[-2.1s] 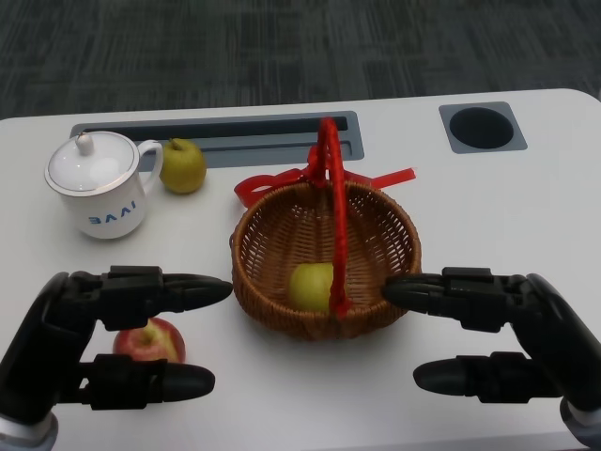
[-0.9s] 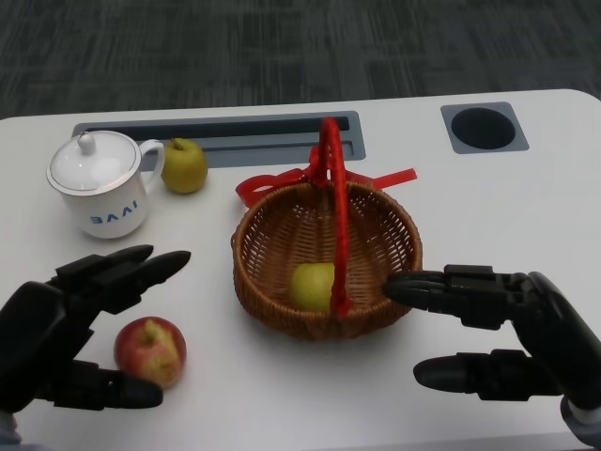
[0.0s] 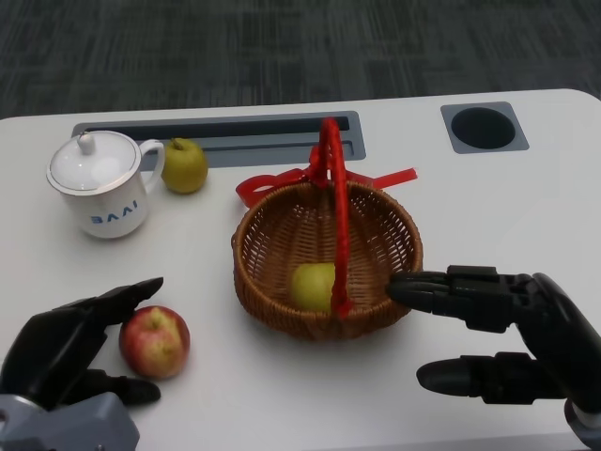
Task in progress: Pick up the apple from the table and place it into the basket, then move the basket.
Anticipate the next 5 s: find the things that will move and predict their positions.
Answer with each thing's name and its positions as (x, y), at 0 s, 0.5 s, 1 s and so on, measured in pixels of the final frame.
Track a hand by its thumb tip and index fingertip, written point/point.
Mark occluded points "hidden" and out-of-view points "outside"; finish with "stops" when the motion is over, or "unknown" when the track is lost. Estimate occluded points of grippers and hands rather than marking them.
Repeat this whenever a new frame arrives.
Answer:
red apple: (154, 342) (178, 334) (178, 321) (169, 306) (175, 258) (220, 234) (262, 225) (276, 257) (283, 269) (284, 276) (286, 271)
yellow-green pear: (315, 289) (315, 289) (315, 289) (315, 289) (315, 289) (315, 289) (315, 289) (318, 286) (345, 275) (358, 277) (348, 282)
left robot hand: (159, 394)/(162, 280) (191, 380)/(192, 276) (201, 356)/(195, 269) (198, 337)/(179, 254) (205, 302)/(184, 205) (245, 287)/(233, 178) (283, 277)/(282, 171) (290, 292)/(297, 164) (285, 309)/(295, 151) (268, 334)/(274, 168) (237, 373)/(243, 225)
right robot hand: (418, 376)/(386, 289) (418, 378)/(386, 291) (418, 378)/(385, 292) (418, 376)/(385, 291) (418, 374)/(386, 291) (417, 372)/(383, 289) (415, 373)/(382, 290) (416, 381)/(384, 297) (421, 376)/(390, 291) (425, 349)/(385, 272) (414, 312)/(364, 246)

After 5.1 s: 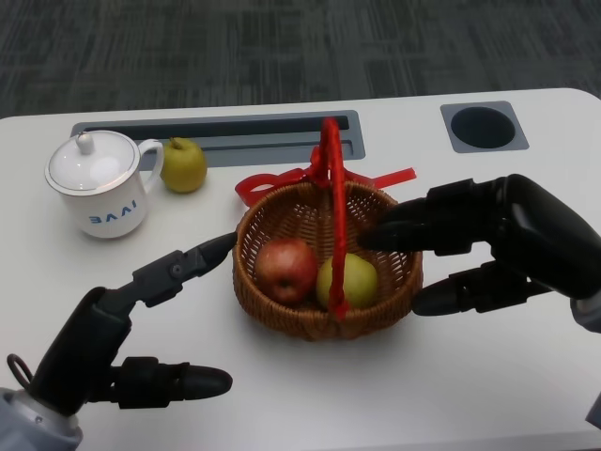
red apple: (286, 270) (287, 270) (286, 271) (285, 269) (304, 246) (357, 200) (399, 183) (441, 165) (457, 158) stops
wicker basket with red handle: (326, 254) (327, 254) (327, 253) (327, 249) (346, 230) (395, 190) (439, 175) (482, 161) (498, 155) stops
yellow-green pear: (347, 283) (347, 283) (346, 280) (346, 271) (366, 249) (420, 201) (458, 187) (497, 172) (512, 167) stops
left robot hand: (231, 381)/(237, 237) (202, 374)/(212, 245) (189, 362)/(205, 257) (194, 359)/(211, 262) (196, 357)/(212, 261) (194, 355)/(209, 260) (183, 380)/(198, 284) (172, 405)/(186, 307) (171, 410)/(185, 313) (176, 400)/(190, 307) (181, 391)/(196, 300)
right robot hand: (412, 304)/(360, 241) (406, 327)/(349, 278) (409, 338)/(349, 300) (397, 330)/(338, 295) (403, 314)/(353, 276) (433, 271)/(399, 225) (460, 247)/(434, 208) (487, 224)/(470, 191) (498, 213)/(489, 168) (498, 210)/(499, 141) (499, 208)/(508, 113)

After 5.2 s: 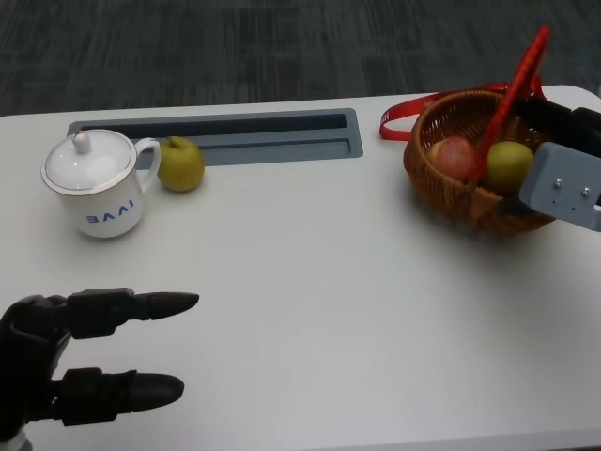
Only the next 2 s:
left robot hand: (183, 387)/(198, 298) (185, 375)/(200, 286) (186, 364)/(202, 274) (187, 356)/(204, 265) (191, 350)/(208, 256)
right robot hand: (499, 207)/(512, 102) (520, 234)/(521, 114) (510, 275)/(507, 145) (450, 324)/(444, 201) (384, 349)/(357, 249)

